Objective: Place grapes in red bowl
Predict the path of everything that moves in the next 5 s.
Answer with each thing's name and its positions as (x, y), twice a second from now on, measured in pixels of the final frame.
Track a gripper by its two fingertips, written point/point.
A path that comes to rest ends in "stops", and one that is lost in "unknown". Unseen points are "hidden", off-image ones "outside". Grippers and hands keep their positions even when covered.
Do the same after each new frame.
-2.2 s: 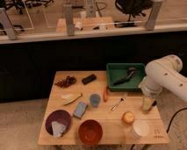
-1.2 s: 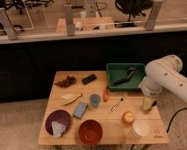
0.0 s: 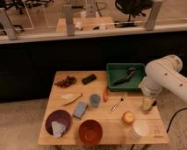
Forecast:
robot's right gripper: (144, 109)/(138, 88) (144, 109)/(138, 88) (137, 101)/(130, 81) (116, 91)/(108, 74) (99, 84)/(91, 70) (95, 83)/(88, 70) (94, 83)/(86, 70) (86, 82)/(77, 68) (80, 81)/(71, 69) (78, 83)/(67, 73) (76, 85)/(64, 76)

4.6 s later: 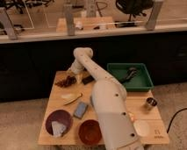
bunch of dark red grapes: (67, 82) (67, 82) (67, 82) (66, 82) (73, 78) (74, 77) (75, 76) (75, 77) (73, 80) (73, 84) (76, 86)
robot's right gripper: (78, 84)/(66, 73) (75, 86)/(64, 77) (68, 83)/(65, 80) (68, 81)/(67, 81) (72, 77)/(72, 76) (75, 75)/(74, 74) (75, 74)/(74, 73) (74, 75)/(73, 74) (72, 78)/(71, 77) (71, 84)/(70, 83) (78, 85)/(78, 84)

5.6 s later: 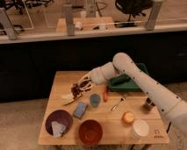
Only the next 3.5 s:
bunch of dark red grapes: (80, 89) (80, 92) (81, 105) (88, 116) (96, 121) (97, 124) (96, 126) (95, 129)
robot's right gripper: (79, 86)/(79, 85) (79, 88)/(78, 87) (76, 103)/(76, 102) (86, 116)/(85, 114) (95, 121)/(94, 120) (95, 124)/(94, 123) (94, 126)/(93, 125) (97, 131)/(87, 124)

